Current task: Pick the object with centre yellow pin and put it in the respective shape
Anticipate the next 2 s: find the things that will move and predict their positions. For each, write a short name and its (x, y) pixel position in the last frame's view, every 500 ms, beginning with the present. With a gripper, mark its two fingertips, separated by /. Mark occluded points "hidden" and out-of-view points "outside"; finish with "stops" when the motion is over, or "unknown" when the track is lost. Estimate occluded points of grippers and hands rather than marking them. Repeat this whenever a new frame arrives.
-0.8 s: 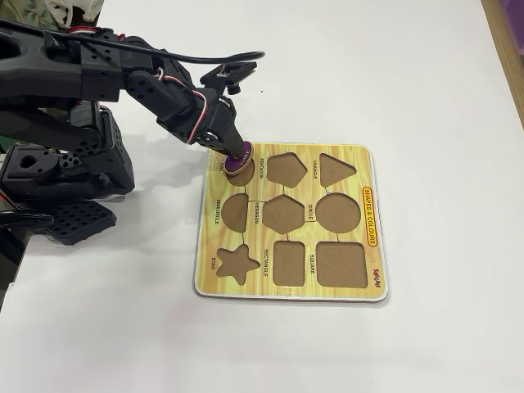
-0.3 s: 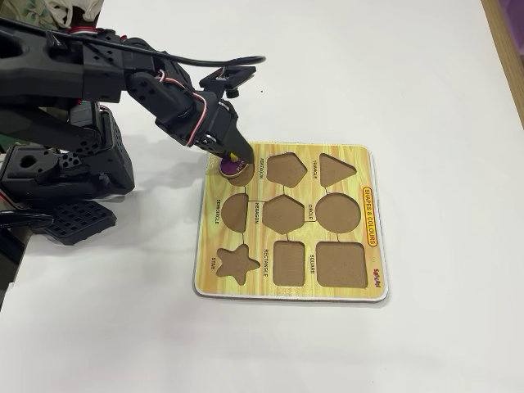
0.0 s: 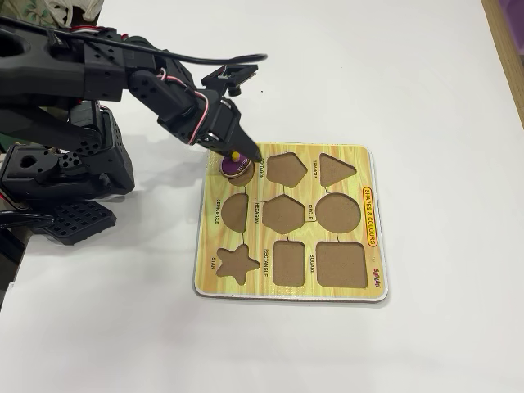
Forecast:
gripper: (238, 155)/(262, 159) (260, 134)/(265, 158) (273, 159)/(264, 190) (264, 174)/(255, 204) (229, 191)/(218, 217)

